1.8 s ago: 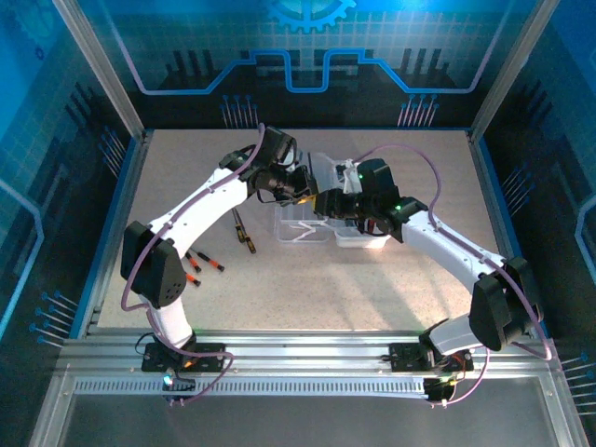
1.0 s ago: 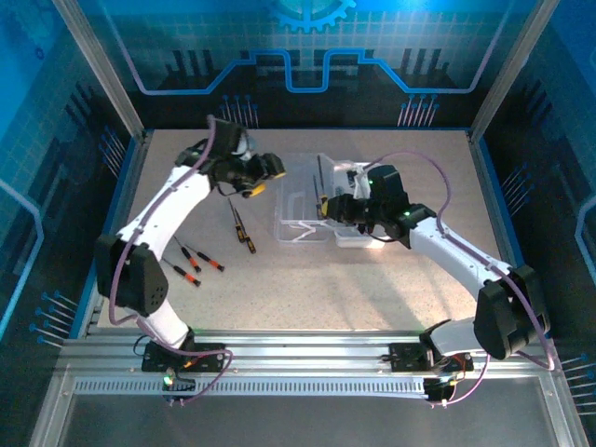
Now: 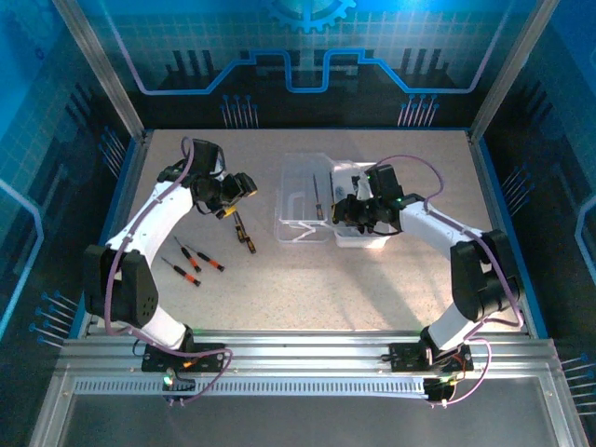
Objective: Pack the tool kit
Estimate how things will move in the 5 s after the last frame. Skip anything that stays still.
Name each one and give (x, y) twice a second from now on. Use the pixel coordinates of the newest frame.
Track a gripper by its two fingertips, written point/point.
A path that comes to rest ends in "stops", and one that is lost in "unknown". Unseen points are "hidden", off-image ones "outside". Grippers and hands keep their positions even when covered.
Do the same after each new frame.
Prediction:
black and yellow screwdriver: (236, 221) (236, 221) (236, 221) (236, 221) (236, 221) (232, 222) (231, 222) (229, 222) (223, 213) (242, 180) (295, 173)
robot's left gripper: (235, 207)/(253, 193) (236, 211)/(254, 196) (238, 213)/(255, 198) (232, 218)/(250, 206) (230, 233)/(244, 226) (231, 237)/(239, 234) (230, 236)/(240, 232) (229, 235)/(235, 232) (224, 226)/(228, 224) (247, 193)/(251, 191) (298, 190)/(302, 188)
robot's right gripper: (334, 214)/(337, 215) (331, 214)/(334, 215) (331, 208)/(338, 211) (346, 195)/(354, 197) (347, 209)/(355, 211) (344, 212)/(352, 214) (343, 212)/(351, 214) (343, 212)/(351, 215) (343, 212)/(351, 215) (333, 209)/(343, 212) (315, 206)/(327, 208)

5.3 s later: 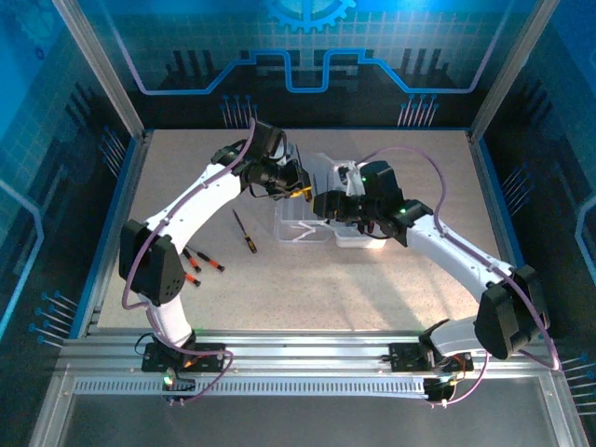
black and yellow screwdriver: (303, 173) (304, 177) (315, 180) (326, 182) (337, 186) (337, 196) (332, 197) stops
robot's left gripper: (306, 189)/(310, 187) (308, 194)/(312, 192) (309, 193)/(313, 190) (280, 188)/(304, 169) (240, 201)/(263, 178) (240, 206)/(263, 184) (240, 207)/(263, 185) (237, 208)/(261, 186) (237, 223)/(250, 216) (242, 238)/(256, 233) (243, 241)/(254, 238)
robot's right gripper: (312, 205)/(323, 207) (309, 201)/(320, 203) (310, 199)/(312, 200) (322, 202)/(324, 203) (338, 208)/(340, 209) (337, 214)/(340, 216) (334, 211)/(339, 214) (336, 206)/(343, 210) (346, 196)/(354, 199) (348, 203)/(357, 207) (351, 207)/(359, 211)

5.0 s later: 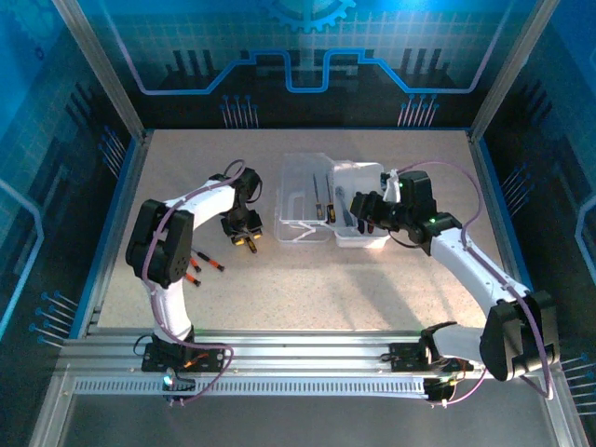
black and yellow screwdriver: (244, 231) (243, 232) (243, 213) (249, 190) (285, 180) (289, 179) (293, 177) (308, 177) (331, 186) (343, 193) (341, 195)
robot's left gripper: (243, 241)/(254, 238) (244, 242)/(249, 241) (245, 233)/(249, 232) (248, 197)/(252, 195) (290, 193)/(295, 191) (296, 195)/(300, 193) (299, 193)/(303, 191) (278, 194)/(305, 179) (238, 212)/(261, 192) (226, 218)/(247, 196) (224, 220)/(244, 197)
robot's right gripper: (350, 206)/(359, 210) (351, 207)/(360, 211) (352, 207)/(361, 211) (340, 206)/(349, 209) (308, 203)/(318, 205) (299, 202)/(309, 204) (299, 203)/(303, 204) (305, 201)/(308, 202) (344, 211)/(347, 212) stops

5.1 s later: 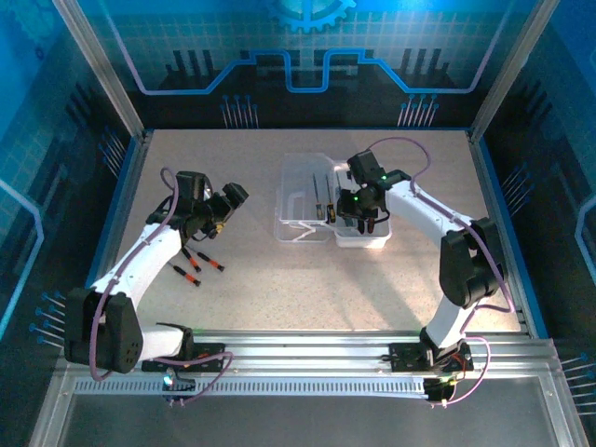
orange and black screwdriver: (182, 272) (182, 272) (182, 272) (182, 272) (181, 274) (180, 276) (182, 272) (183, 269) (182, 271) (179, 261) (219, 231)
robot's left gripper: (225, 220)/(244, 197) (220, 224)/(237, 200) (178, 258)/(189, 240) (177, 278)/(185, 264) (177, 281)/(181, 273) (176, 279)/(179, 273) (172, 270)/(178, 259) (176, 274)/(181, 263) (176, 272)/(179, 268) (172, 261)/(174, 258) (187, 216)/(189, 214)
robot's right gripper: (342, 212)/(348, 213) (342, 204)/(350, 205) (345, 215)/(353, 216) (343, 222)/(351, 223) stops

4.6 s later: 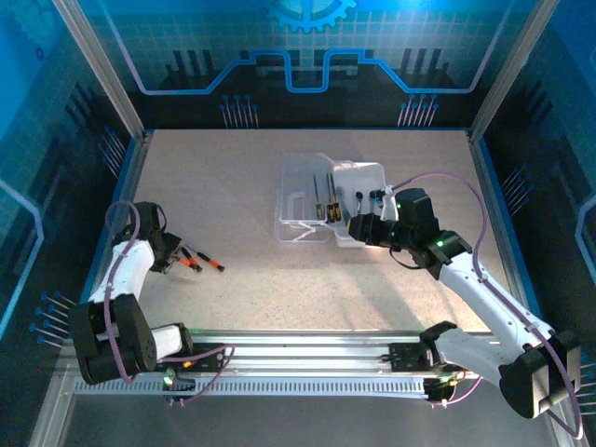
orange and black screwdriver: (178, 259) (229, 224) (281, 190) (312, 182) (318, 189) (316, 194) stops
robot's left gripper: (170, 257)/(172, 254) (196, 205)/(199, 202) (272, 170)/(276, 168) (313, 182)/(317, 181) (316, 191)/(321, 191) (316, 189)/(326, 187) (233, 194)/(251, 185) (185, 244)/(197, 234) (183, 259)/(191, 251) (184, 261)/(189, 254) (184, 261)/(188, 255)
robot's right gripper: (349, 225)/(357, 227) (346, 223)/(355, 225) (356, 221)/(364, 223) (361, 228)/(370, 230) (362, 231)/(370, 234) (363, 231)/(371, 234) (350, 230)/(366, 233) (341, 234)/(351, 236) stops

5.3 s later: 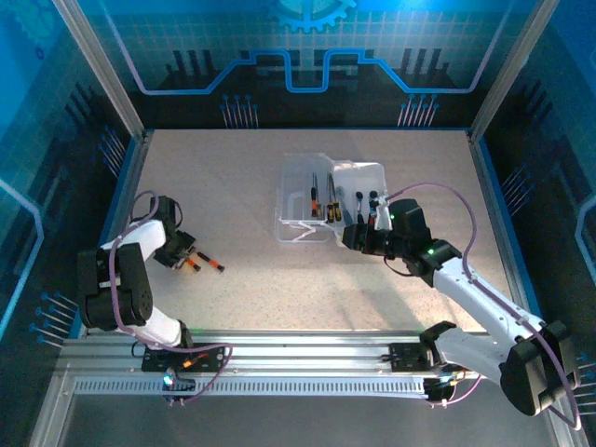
orange and black screwdriver: (184, 256) (183, 256) (183, 238) (222, 196) (283, 167) (298, 176) (313, 185) (319, 191) stops
robot's left gripper: (184, 261)/(188, 256) (183, 260)/(185, 258) (183, 242)/(185, 240) (223, 198)/(225, 196) (281, 170)/(283, 169) (319, 175)/(322, 175) (319, 194)/(322, 194) (318, 196)/(321, 196) (317, 197)/(325, 196) (311, 184)/(322, 183) (220, 216)/(242, 206)
robot's right gripper: (342, 234)/(352, 236) (343, 233)/(353, 235) (343, 232)/(354, 234) (349, 228)/(360, 230) (369, 225)/(380, 229) (377, 227)/(388, 231) (378, 230)/(388, 234) (378, 230)/(388, 234) (378, 230)/(389, 234) (378, 230)/(388, 235) (356, 234)/(367, 238)

